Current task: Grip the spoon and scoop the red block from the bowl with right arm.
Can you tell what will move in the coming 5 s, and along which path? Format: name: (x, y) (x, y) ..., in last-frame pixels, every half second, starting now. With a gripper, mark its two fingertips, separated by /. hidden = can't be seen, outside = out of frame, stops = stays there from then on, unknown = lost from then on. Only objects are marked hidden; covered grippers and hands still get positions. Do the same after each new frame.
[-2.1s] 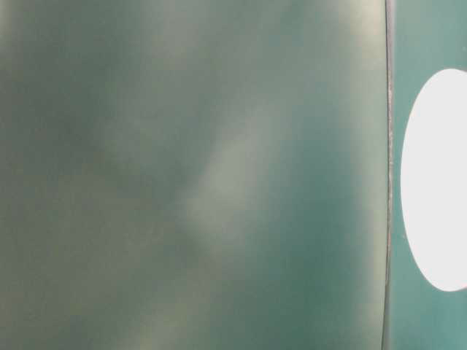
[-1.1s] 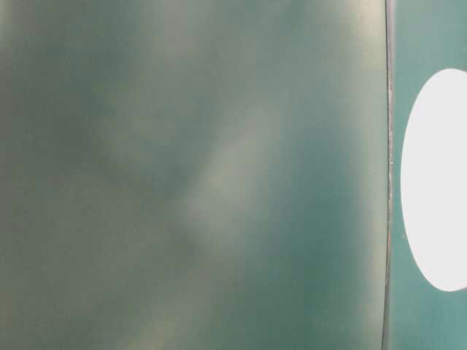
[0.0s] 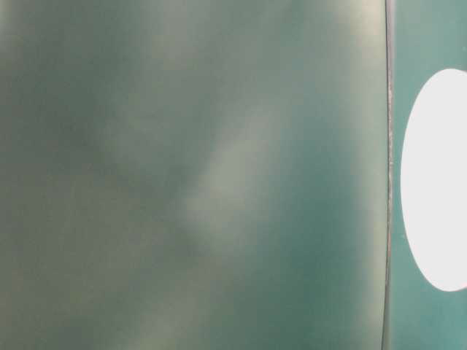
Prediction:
red plastic spoon: hidden hidden (463, 42) (368, 51) (333, 74) (358, 97) (387, 102) (413, 88) (431, 91) (438, 104) (432, 134)
black robot gripper: outside outside outside (325, 5)/(335, 1) (304, 37)/(311, 31) (327, 75)/(333, 68) (357, 91)/(360, 85) (386, 81)/(388, 76) (409, 87)/(411, 82) (419, 100)/(421, 96) (411, 128)/(413, 123)

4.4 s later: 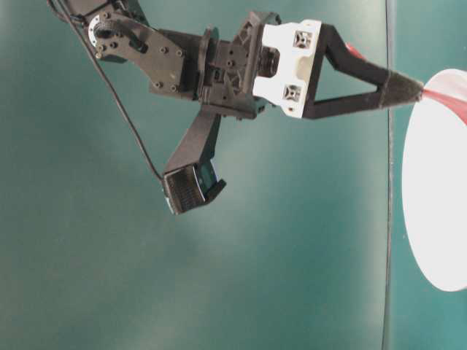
red plastic spoon: (439, 98) (433, 127) (428, 157) (422, 186) (429, 169) (422, 151) (400, 129) (366, 135) (322, 137) (277, 137) (232, 137)
small red-orange block: hidden hidden hidden (460, 256) (464, 246) (446, 223) (410, 193) (368, 196) (323, 199) (276, 199) (230, 199)
black robot gripper: (420, 94)/(422, 90) (412, 122)/(415, 117) (405, 149)/(407, 144) (397, 176)/(400, 171) (406, 159)/(410, 153) (400, 135)/(404, 130) (379, 105)/(384, 101) (345, 109)/(352, 104) (301, 111)/(310, 105) (255, 110)/(266, 105) (211, 110)/(222, 104)

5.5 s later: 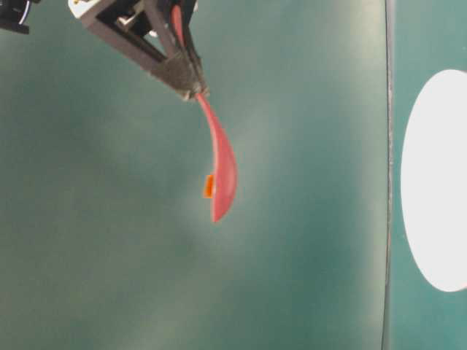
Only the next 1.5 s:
red plastic spoon: (215, 125) (229, 115) stops
small red-orange block: (213, 187) (230, 176) stops
black robot gripper: (193, 98)/(205, 92) (206, 88)/(217, 82) stops

